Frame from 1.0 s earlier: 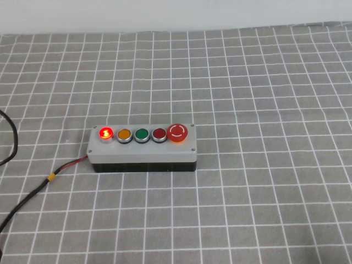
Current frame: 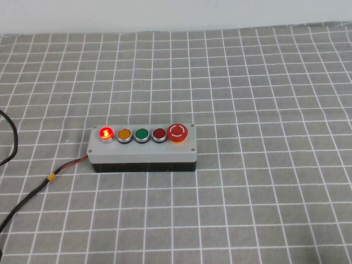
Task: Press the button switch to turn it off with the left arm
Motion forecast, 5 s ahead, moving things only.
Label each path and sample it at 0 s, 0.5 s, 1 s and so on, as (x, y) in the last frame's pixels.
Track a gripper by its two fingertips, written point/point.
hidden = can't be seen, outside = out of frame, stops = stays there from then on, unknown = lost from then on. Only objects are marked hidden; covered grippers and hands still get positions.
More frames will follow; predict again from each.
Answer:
robot's left gripper: outside outside outside outside outside (69, 139)/(69, 139) (90, 128)/(90, 128) (102, 126)/(102, 126) (106, 129)/(106, 129) (107, 130)/(107, 130) (108, 131)/(108, 131)

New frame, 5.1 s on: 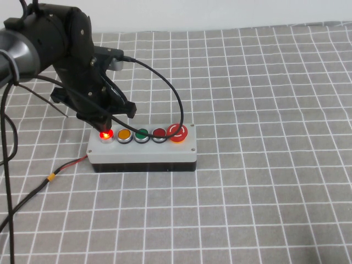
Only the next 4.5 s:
robot's left gripper: (108, 131)/(108, 131) (91, 101)/(91, 101) (11, 120)/(11, 120) outside outside outside outside (2, 241)/(2, 241) (4, 255)/(4, 255) (4, 255)/(4, 255)

